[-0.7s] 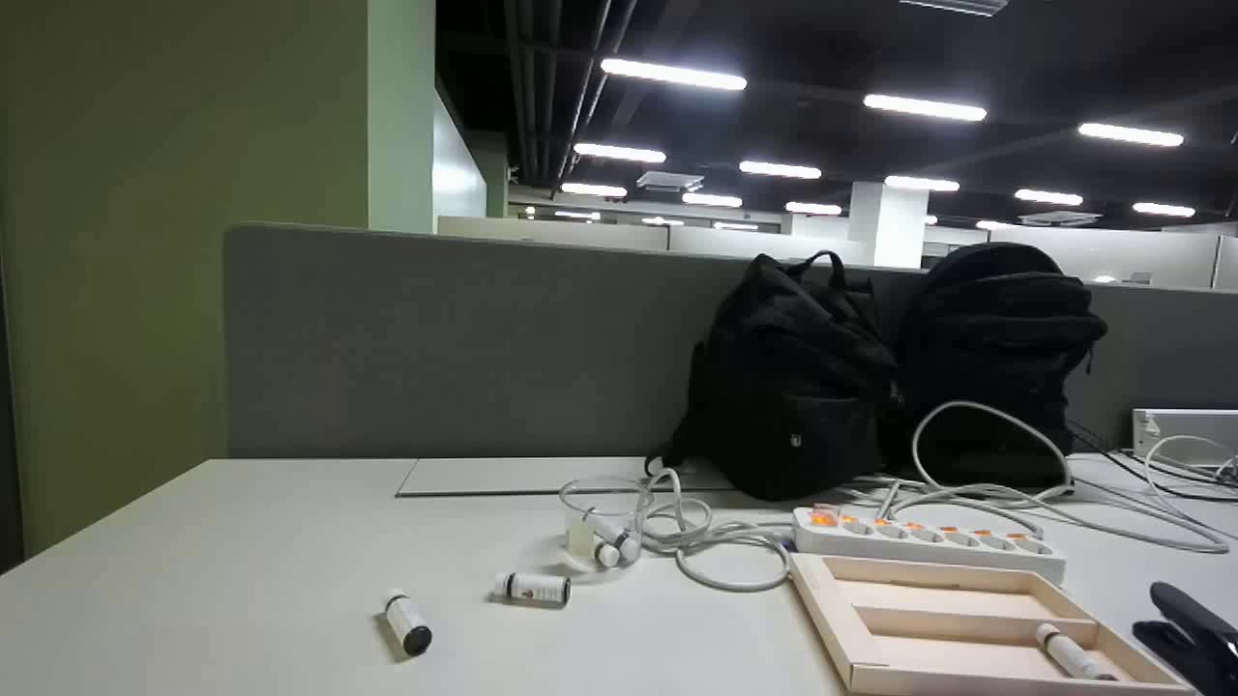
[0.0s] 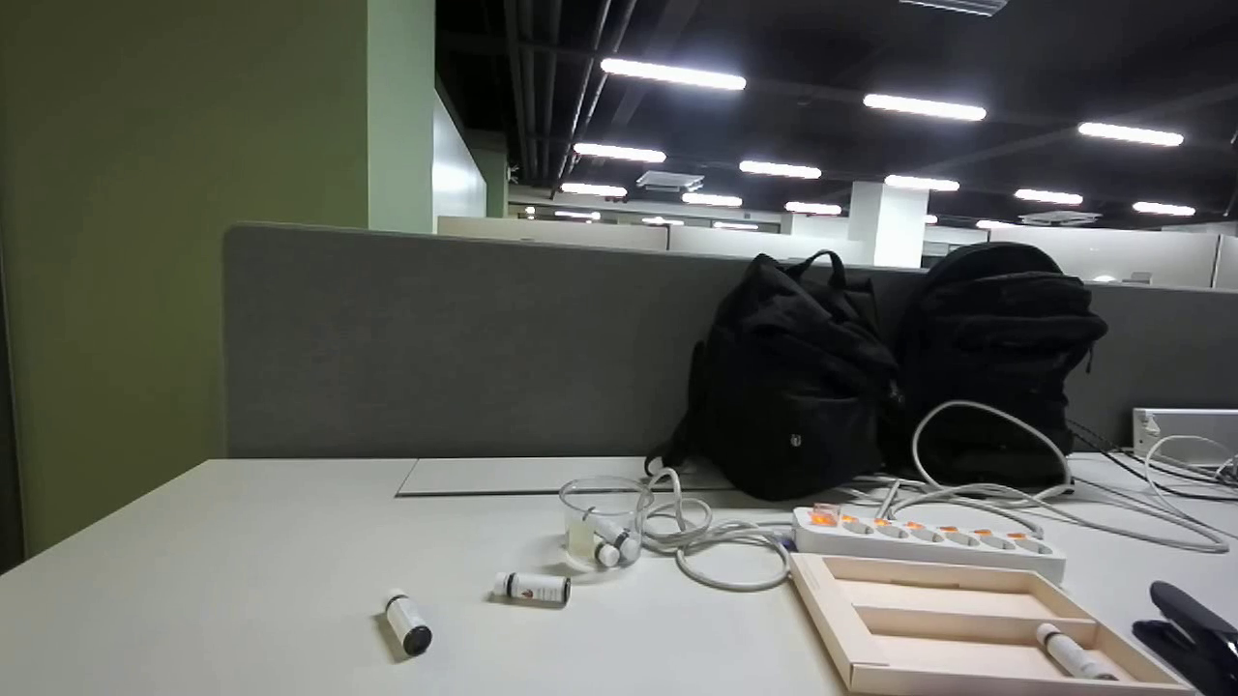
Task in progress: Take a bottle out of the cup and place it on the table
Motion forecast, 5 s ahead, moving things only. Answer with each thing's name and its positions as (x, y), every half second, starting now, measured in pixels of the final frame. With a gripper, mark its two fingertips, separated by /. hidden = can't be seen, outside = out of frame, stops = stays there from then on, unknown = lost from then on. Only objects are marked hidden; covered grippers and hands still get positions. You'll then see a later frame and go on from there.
gripper: outside (1060, 334)/(1040, 322) (854, 418)/(827, 428) (815, 477)/(785, 507) (808, 475)/(779, 506) (768, 418)/(743, 442) (672, 395)/(645, 414) (630, 436)/(609, 451) (608, 481)/(603, 485) (618, 515)/(609, 522) (612, 515)/(612, 515)

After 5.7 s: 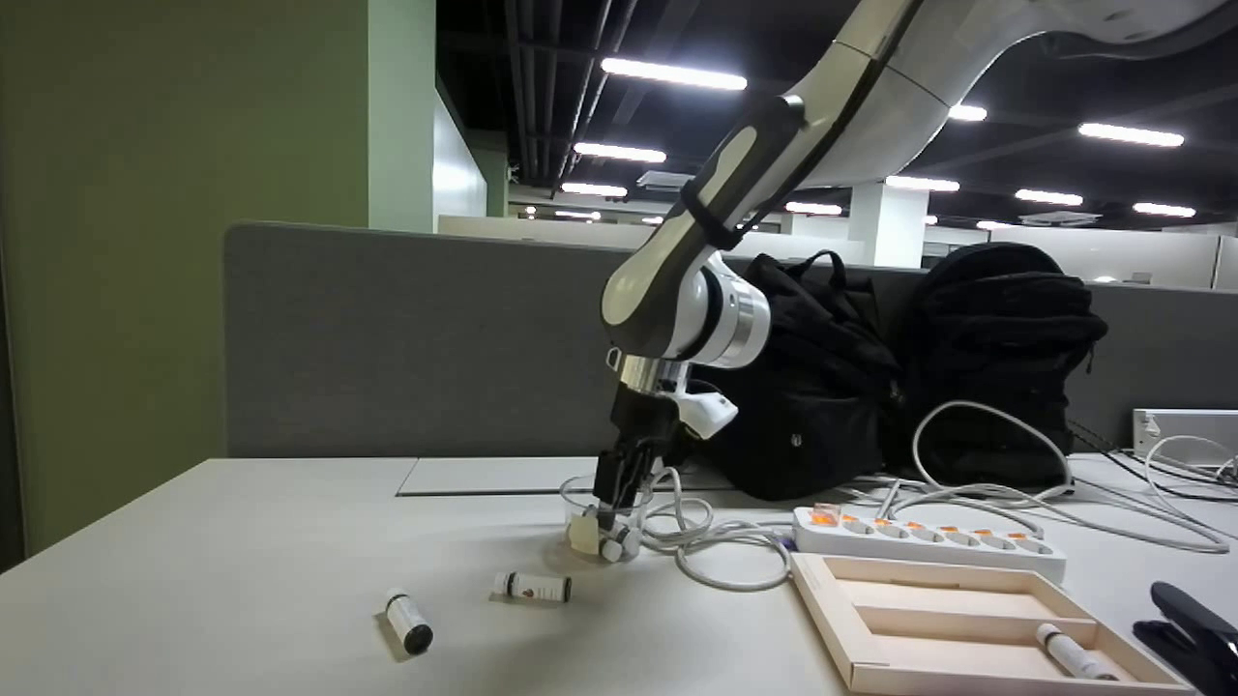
small white bottle: (611, 530) (611, 532) (611, 530) (614, 530) (616, 527) (617, 525) (613, 449) (597, 435) (606, 502) (636, 576) (665, 609)
gripper: (623, 511)/(607, 524) (619, 513)/(606, 524) (613, 513)/(609, 516) (618, 515)/(600, 530) (616, 511)/(602, 523) (615, 512)/(607, 518) (608, 455)/(600, 459) (579, 407)/(572, 407) (592, 513)/(590, 521) (620, 568)/(619, 584) (653, 596)/(655, 613)

